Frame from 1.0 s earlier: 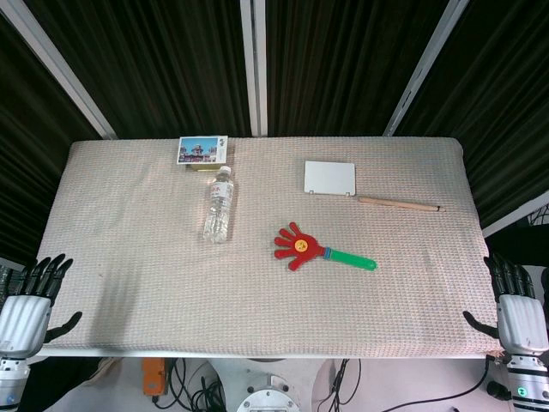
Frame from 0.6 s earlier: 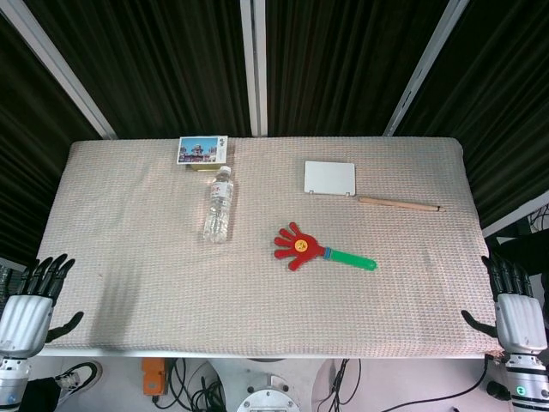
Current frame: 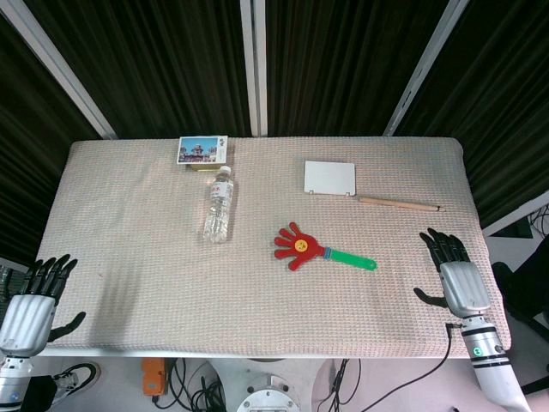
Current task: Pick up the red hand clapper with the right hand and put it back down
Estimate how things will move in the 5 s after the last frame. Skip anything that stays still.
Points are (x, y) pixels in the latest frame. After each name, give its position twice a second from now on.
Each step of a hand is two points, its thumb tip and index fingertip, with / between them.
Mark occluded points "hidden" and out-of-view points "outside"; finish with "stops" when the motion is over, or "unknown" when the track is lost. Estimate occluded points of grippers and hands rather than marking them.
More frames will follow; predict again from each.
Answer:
red hand clapper with green handle: (321, 251) (321, 251) (321, 251) (321, 251) (321, 250) (322, 248) (322, 245) (322, 241) (320, 236) (316, 227) (312, 222)
left robot hand: (84, 313)/(76, 260) (83, 314)/(75, 262) (80, 315)/(70, 261) (77, 314)/(67, 261) (74, 315)/(63, 262) (71, 316)/(60, 263) (70, 316)/(59, 263) (70, 316)/(59, 263) (71, 315)/(60, 263) stops
right robot hand: (415, 289)/(421, 233) (365, 276)/(365, 223) (339, 267)/(338, 222) (328, 264)/(326, 234) (323, 260)/(321, 238) (322, 255)/(320, 239) (323, 250)/(321, 238) (322, 245)/(319, 234) (320, 240)/(318, 229) (317, 234)/(317, 221) (314, 230)/(313, 216)

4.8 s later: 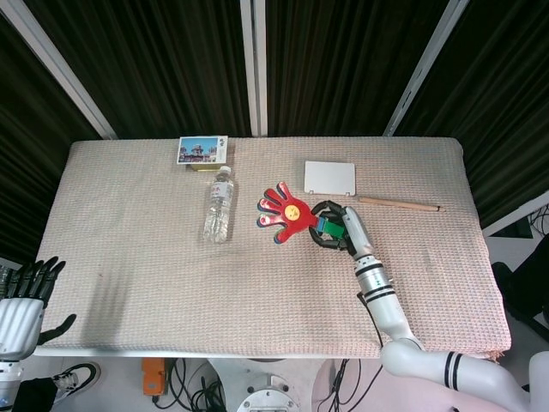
red hand clapper with green handle: (310, 220) (316, 225) (323, 230) (327, 225) (334, 204) (342, 204) (342, 219) (332, 203) (332, 218) (325, 235) (321, 247)
right robot hand: (311, 228)/(311, 214) (318, 233)/(316, 219) (324, 236)/(322, 223) (329, 231)/(324, 218) (339, 216)/(339, 200) (347, 216)/(347, 200) (345, 225)/(342, 212) (339, 216)/(339, 200) (336, 228)/(335, 214) (326, 240)/(323, 228) (322, 253)/(317, 236)

